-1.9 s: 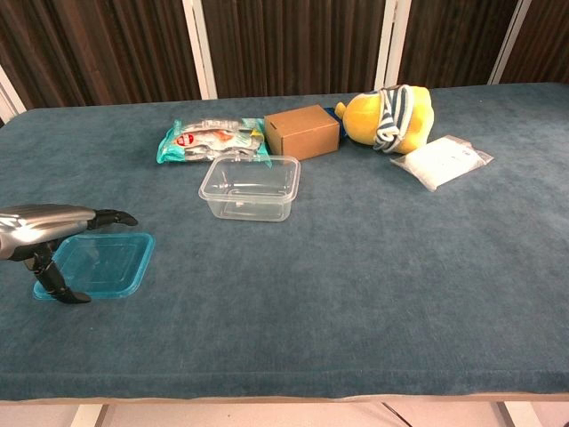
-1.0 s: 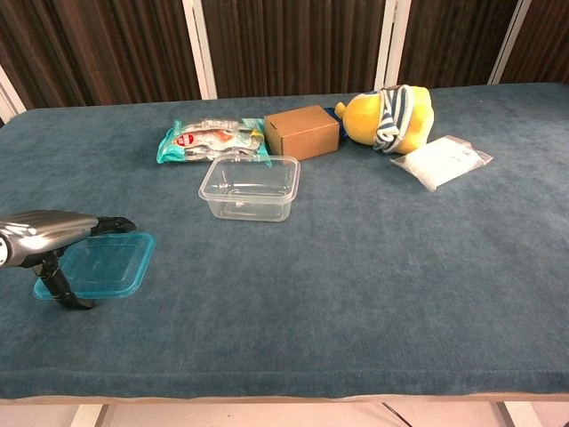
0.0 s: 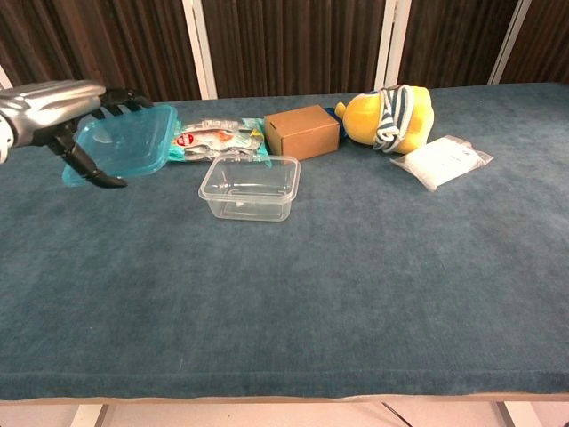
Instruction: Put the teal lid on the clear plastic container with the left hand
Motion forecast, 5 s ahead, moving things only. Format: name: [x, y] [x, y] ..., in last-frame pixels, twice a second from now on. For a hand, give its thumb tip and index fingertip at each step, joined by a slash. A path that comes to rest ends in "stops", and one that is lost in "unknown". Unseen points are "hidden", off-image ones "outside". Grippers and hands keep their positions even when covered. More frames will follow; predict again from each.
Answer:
teal plastic lid: [122, 144] [196, 137] [230, 160] [240, 154] [250, 152] [251, 154] [249, 161] [244, 163] [242, 167] [243, 168] [244, 172]
left robot hand: [126, 184]/[152, 106] [199, 172]/[226, 108] [230, 192]/[264, 133] [243, 187]/[270, 127] [255, 185]/[278, 125] [255, 188]/[279, 128] [254, 194]/[277, 135] [249, 196]/[272, 135] [247, 200]/[270, 138] stops

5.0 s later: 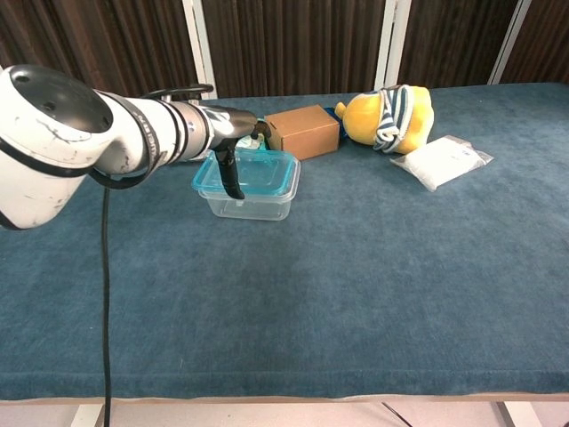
left robot hand: [244, 197]/[266, 138] [241, 196]/[252, 151] [232, 203]/[240, 170] [239, 212]/[247, 181] [252, 219]/[260, 188] [257, 202]/[266, 178] [261, 147]/[274, 147] [261, 159]/[274, 159] [259, 163]/[272, 162] [239, 154]/[251, 155] [213, 149]/[223, 152]

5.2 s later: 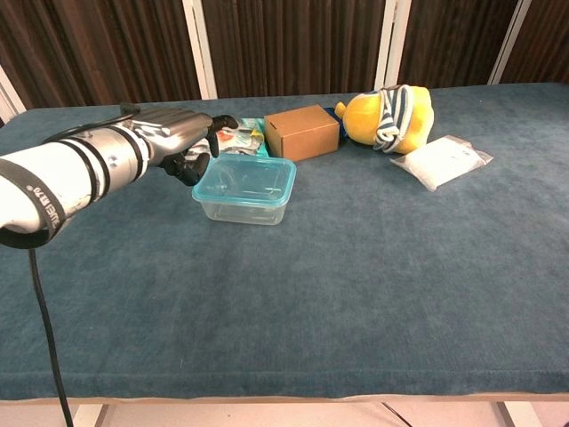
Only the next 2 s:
left robot hand: [205, 154]/[216, 157] [216, 164]/[226, 164] [215, 171]/[226, 169] [218, 162]/[232, 150] [114, 145]/[151, 87]

